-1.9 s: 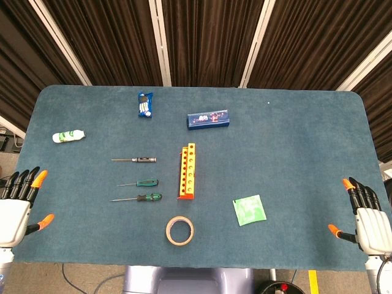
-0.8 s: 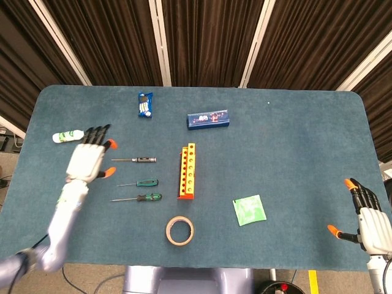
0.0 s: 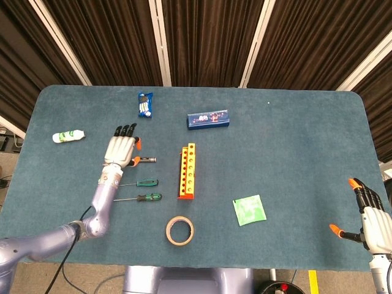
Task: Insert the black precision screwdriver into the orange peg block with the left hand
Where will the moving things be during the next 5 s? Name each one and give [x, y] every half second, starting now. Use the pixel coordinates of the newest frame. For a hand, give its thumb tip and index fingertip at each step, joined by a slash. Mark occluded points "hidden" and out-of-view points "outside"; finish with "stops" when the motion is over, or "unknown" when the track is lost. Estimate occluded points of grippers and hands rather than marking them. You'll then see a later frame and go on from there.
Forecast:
black precision screwdriver: [135, 160] [135, 160] [135, 160] [135, 161] [135, 161] [145, 156] [171, 146] [189, 146] [195, 148] [198, 150] [201, 150]
left robot hand: [138, 157]/[139, 149] [142, 159]/[142, 152] [146, 161]/[147, 153] [148, 162]/[148, 156] [148, 162]/[148, 157] [157, 158]/[156, 153] [178, 147]/[178, 139] [192, 150]/[191, 140] [197, 152]/[196, 143] [200, 153]/[199, 144] [202, 153]/[201, 144]

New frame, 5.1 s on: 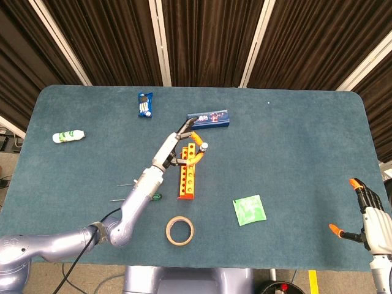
black precision screwdriver: [201, 149] [199, 151] [199, 154] [195, 156] [194, 159] stops
left robot hand: [203, 153]/[202, 145] [200, 155]/[199, 146] [200, 158]/[200, 149] [195, 160]/[194, 151] [194, 163]/[193, 154] [192, 164]/[191, 154] stops

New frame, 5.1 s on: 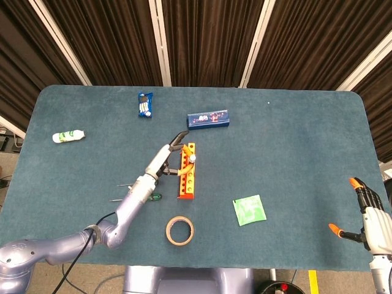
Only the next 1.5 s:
left robot hand: [192, 165]/[190, 156] [192, 167]/[190, 158] [193, 173]/[193, 135] [161, 177]/[157, 129]

